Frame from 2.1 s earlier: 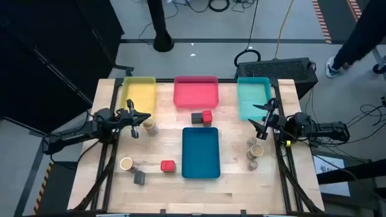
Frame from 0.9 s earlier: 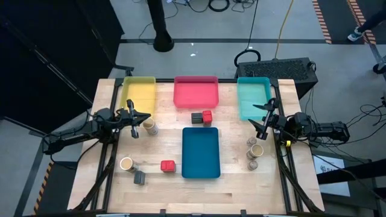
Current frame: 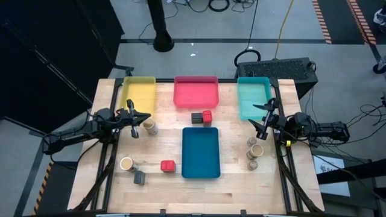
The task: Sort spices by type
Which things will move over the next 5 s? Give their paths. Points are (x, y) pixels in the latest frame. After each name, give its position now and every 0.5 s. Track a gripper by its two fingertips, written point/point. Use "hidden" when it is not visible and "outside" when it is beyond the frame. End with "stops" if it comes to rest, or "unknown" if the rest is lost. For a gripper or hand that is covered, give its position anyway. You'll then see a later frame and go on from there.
robot's left gripper: (151, 115)/(151, 116) (151, 115)/(151, 116) (151, 115)/(151, 116) (151, 115)/(151, 116) (151, 115)/(151, 116) (151, 115)/(151, 116) (151, 115)/(151, 115) (145, 118)/(145, 119) (153, 121)/(153, 122) (162, 122)/(161, 123) (163, 118)/(163, 119)
robot's right gripper: (248, 118)/(253, 106) (248, 118)/(253, 106) (248, 118)/(253, 106) (248, 118)/(253, 106) (248, 118)/(253, 106) (248, 118)/(253, 106) (248, 118)/(253, 106) (250, 114)/(252, 103) (238, 102)/(244, 93) (230, 102)/(236, 93) (229, 103)/(236, 93)

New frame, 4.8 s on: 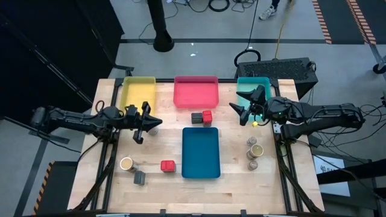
robot's left gripper: (163, 120)/(163, 121) (163, 117)/(163, 118) (163, 115)/(163, 116) (166, 117)/(166, 118) (166, 113)/(166, 114) (165, 111)/(165, 112) (160, 106)/(161, 107) stops
robot's right gripper: (230, 103)/(236, 93) (229, 103)/(236, 93) (218, 104)/(224, 95) (214, 101)/(221, 91) (205, 108)/(209, 97) (195, 114)/(198, 103) (196, 120)/(197, 108) (195, 120)/(196, 110) (196, 121)/(196, 111) (196, 118)/(196, 113) (194, 117)/(195, 113)

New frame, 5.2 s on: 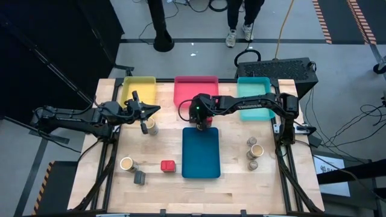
black rectangular spice tin: (197, 118) hidden hidden hidden hidden hidden hidden hidden (211, 91) stops
robot's right gripper: (194, 116)/(194, 112) (192, 113)/(192, 109) (191, 114)/(192, 110) (196, 106)/(197, 102) (210, 89)/(213, 86) (212, 78)/(215, 76) (207, 76)/(210, 75) (206, 83)/(210, 82) (211, 87)/(214, 85) stops

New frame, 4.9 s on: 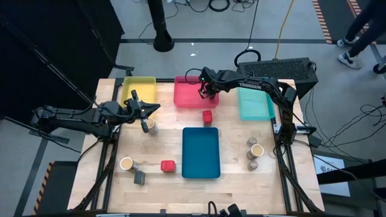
robot's right gripper: (210, 89)/(214, 87) (208, 88)/(215, 85) (199, 87)/(200, 87) (205, 88)/(205, 88) (207, 90)/(207, 90) (208, 87)/(208, 87) (215, 85)/(215, 85) (218, 86)/(218, 86) stops

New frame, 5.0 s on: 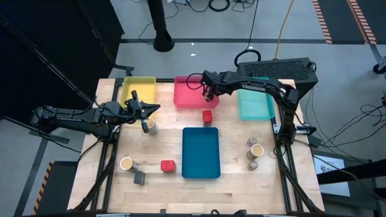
robot's left gripper: (160, 105)/(160, 106) (161, 108)/(161, 109) (161, 111)/(162, 112) (170, 119)/(170, 120) (173, 122)/(173, 123) (157, 130)/(157, 130) (146, 125)/(147, 129) (147, 115)/(150, 128) (148, 111)/(151, 123) (149, 117)/(152, 128) (152, 120)/(154, 131)
robot's right gripper: (218, 89)/(218, 89) (211, 102)/(211, 102) (207, 118)/(207, 118) (206, 114)/(206, 114) (206, 112)/(206, 112) (208, 110)/(208, 110) stops

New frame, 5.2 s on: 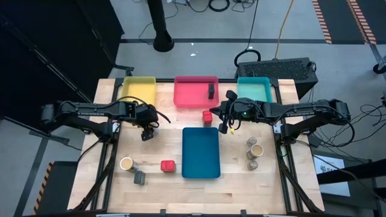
spice jar with tan lid: (150, 126) (153, 114) (151, 100) (143, 86) (143, 83) (144, 83) (144, 86) stops
robot's left gripper: (152, 121)/(154, 130) (156, 121)/(157, 131) (144, 89)/(149, 98) (140, 78)/(148, 85) (141, 76)/(149, 82) (143, 76)/(150, 82) (143, 81)/(150, 86) stops

